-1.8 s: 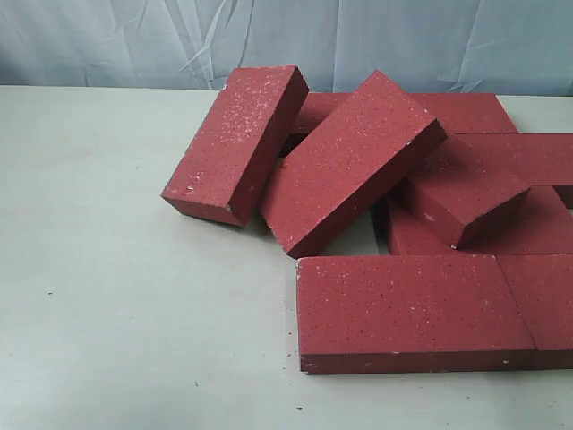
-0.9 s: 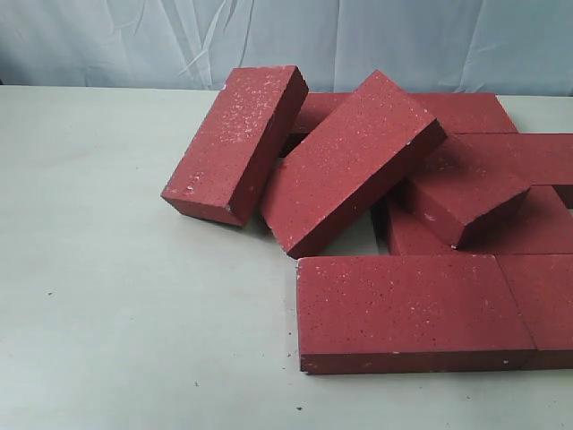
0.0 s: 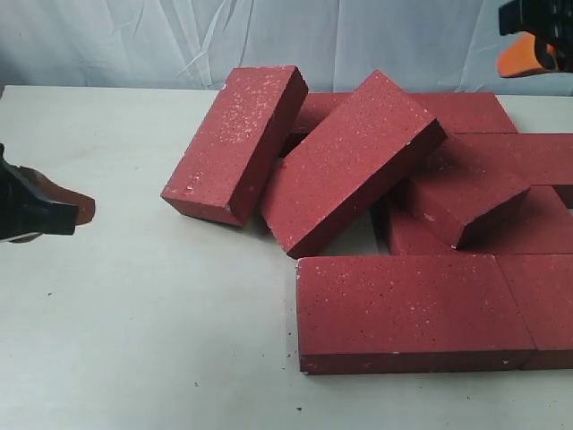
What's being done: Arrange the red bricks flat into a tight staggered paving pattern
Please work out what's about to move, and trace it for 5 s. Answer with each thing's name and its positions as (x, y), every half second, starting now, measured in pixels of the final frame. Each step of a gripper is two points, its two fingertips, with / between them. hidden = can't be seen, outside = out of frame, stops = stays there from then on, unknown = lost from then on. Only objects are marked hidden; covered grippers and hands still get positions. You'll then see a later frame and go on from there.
red brick with white speckles: (235, 145) (235, 145) (235, 145) (235, 145) (234, 144) (231, 135) (247, 150) (258, 163) stops
red brick: (353, 164) (353, 164) (353, 164) (353, 164) (351, 166) (374, 119) (349, 110) (213, 175) (116, 253) (109, 307) (115, 307)
robot's left gripper: (89, 209)/(89, 209) (117, 216)/(117, 216) (118, 215)/(118, 215) (118, 216)/(118, 216) (118, 216)/(119, 217) (118, 216)/(119, 217) (116, 212)/(116, 212) (7, 157)/(7, 157) (4, 161)/(5, 161) (5, 159)/(5, 159) (8, 155)/(8, 155)
robot's right gripper: (502, 69)/(502, 69) (441, 48)/(450, 51) (412, 79)/(463, 105) (393, 105)/(440, 135) (391, 114)/(426, 140) (396, 106)/(426, 129) outside/(495, 25) (260, 122)/(302, 151) (152, 216)/(201, 236) (151, 223)/(222, 247) (256, 174)/(267, 175)

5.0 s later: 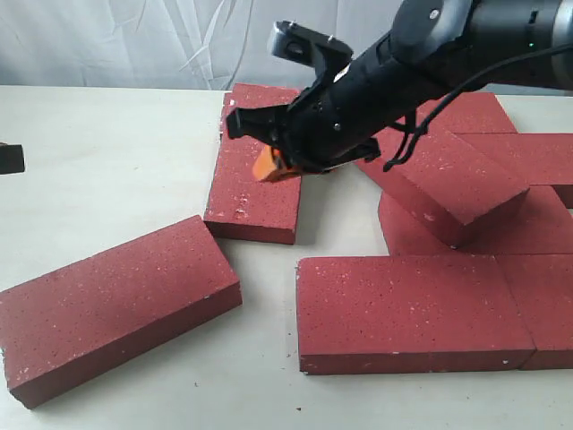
red brick with white speckles: (258, 163) (258, 163) (258, 163) (246, 157) (244, 158) (234, 166) (227, 170) (227, 169) (231, 163) (238, 159) (244, 159)
red brick: (115, 307) (115, 307) (115, 307) (115, 307) (113, 309) (104, 317) (99, 322) stops
robot's left gripper: (8, 155)/(8, 155) (33, 157)/(34, 157) (36, 155)/(36, 155) stops
robot's right gripper: (256, 174)/(267, 175) (342, 125)/(342, 125) (317, 159)/(317, 159) (242, 96)/(242, 96) (305, 92)/(305, 92) (258, 106)/(258, 106) (243, 102)/(243, 102) (293, 151)/(293, 151) (266, 254)/(266, 254) (346, 146)/(346, 146) (285, 86)/(285, 86)

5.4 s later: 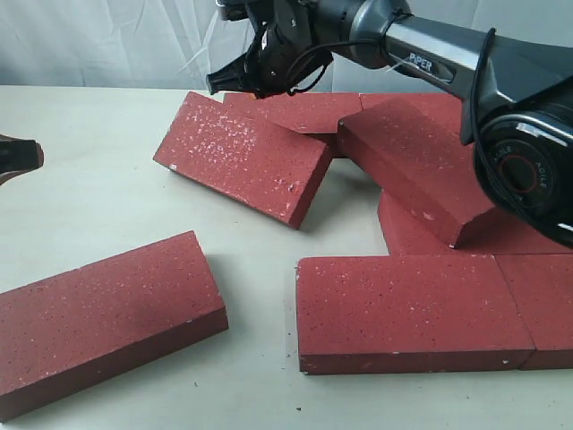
red brick with white speckles: (244, 159) (228, 179) (216, 193) (215, 193) (215, 193) (221, 186) (228, 177) (228, 177) (234, 176) (248, 174) (261, 171)
robot's left gripper: (39, 153)/(39, 153) (39, 154)/(40, 154) (36, 157)/(36, 157) (90, 125)/(90, 125) (103, 143)/(103, 143) (140, 170)/(140, 170) (135, 180)/(136, 180) (135, 177)/(136, 177) (143, 181)/(143, 181) (165, 179)/(165, 179) (177, 176)/(177, 176)
robot's right gripper: (258, 95)/(258, 95) (254, 122)/(254, 122) (279, 98)/(279, 98) (340, 203)/(340, 203) (302, 222)/(302, 222) (301, 219)/(301, 219) (333, 177)/(333, 177) (264, 226)/(264, 226) (265, 210)/(265, 210) (272, 201)/(272, 200) (288, 201)/(288, 201)

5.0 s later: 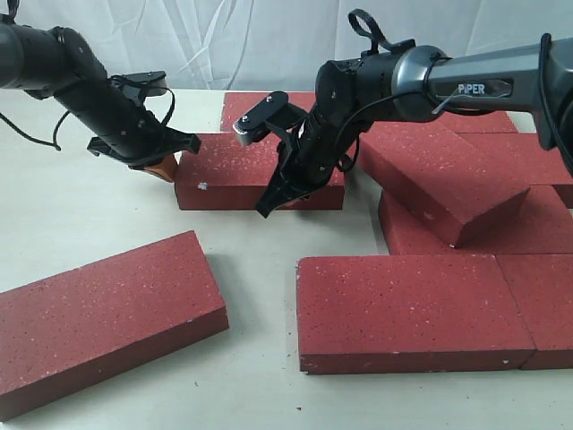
red brick with white speckles: (261, 171) (277, 170) (284, 171) (284, 171) (284, 171) (286, 171) (290, 171) (310, 171) (320, 171) (328, 171) (333, 171)
robot's left gripper: (177, 176)/(177, 176) (193, 175)/(193, 175) (200, 173)/(200, 173) (189, 162)/(189, 162) (190, 163)/(191, 163) (202, 171)/(202, 171) (207, 170)/(207, 170) (224, 163)/(225, 163) (232, 173)/(232, 173) (247, 170)/(247, 170) (251, 170)/(252, 170)
robot's right gripper: (288, 201)/(288, 201) (303, 200)/(303, 200) (310, 198)/(310, 198) (311, 191)/(311, 190) (302, 199)/(302, 199) (297, 196)/(297, 196) (304, 197)/(304, 197) (309, 175)/(309, 175) (375, 125)/(375, 125) (452, 100)/(452, 100) (494, 88)/(494, 88)

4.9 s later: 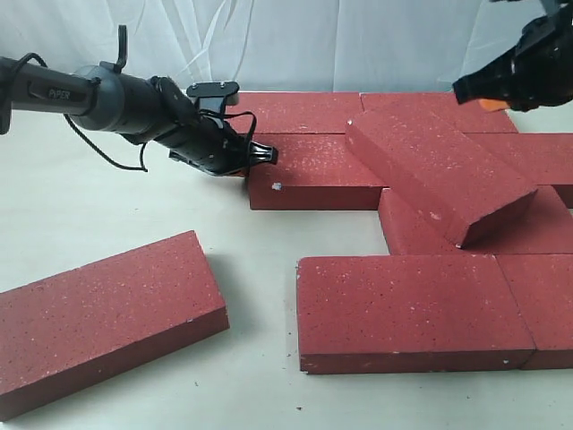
red brick with white speckles: (331, 171) (342, 171) (348, 172) (349, 172) (356, 172) (367, 172) stops
robot's left gripper: (250, 170)/(250, 170) (265, 168)/(265, 168) (264, 173)/(265, 173) (240, 167)/(241, 167) (271, 181)/(271, 181) (286, 183)/(286, 183) (261, 183)/(261, 183) (280, 186)/(280, 186) (294, 188)/(294, 188) (278, 185)/(278, 185) (215, 146)/(216, 146)
robot's right gripper: (485, 108)/(485, 108) (507, 103)/(507, 103) (499, 94)/(499, 94) (498, 94)/(498, 94) (496, 92)/(496, 92) (496, 92)/(496, 92) (496, 92)/(496, 92) (496, 90)/(496, 90) (496, 90)/(496, 90) (496, 90)/(496, 90) (491, 92)/(491, 92)

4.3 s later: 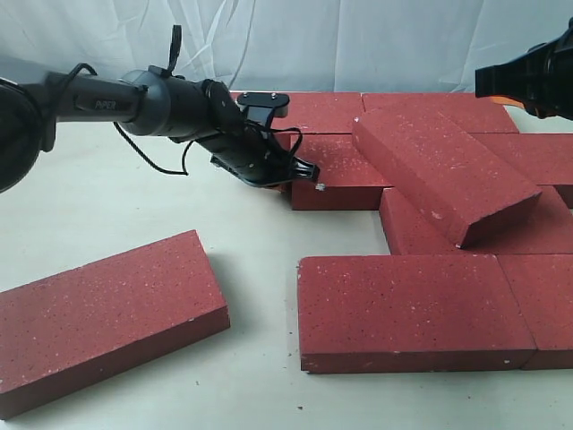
red brick: (99, 322) (99, 322) (99, 322) (99, 322) (99, 322) (99, 322) (99, 322) (99, 322) (99, 322) (107, 308) (121, 285)
robot's left gripper: (290, 188)/(291, 188) (248, 175)/(248, 175) (146, 144)/(146, 144) (21, 193)/(21, 193) outside outside outside outside outside outside (8, 338)/(9, 338)
robot's right gripper: (496, 90)/(496, 90) (496, 90)/(496, 90) (396, 137)/(396, 137) (303, 229)/(303, 229) (319, 249)/(319, 249) (318, 210)/(318, 210) (285, 214)/(285, 214) (286, 231)/(286, 231) (274, 235)/(274, 235) (247, 259)/(247, 259) (233, 277)/(233, 277)

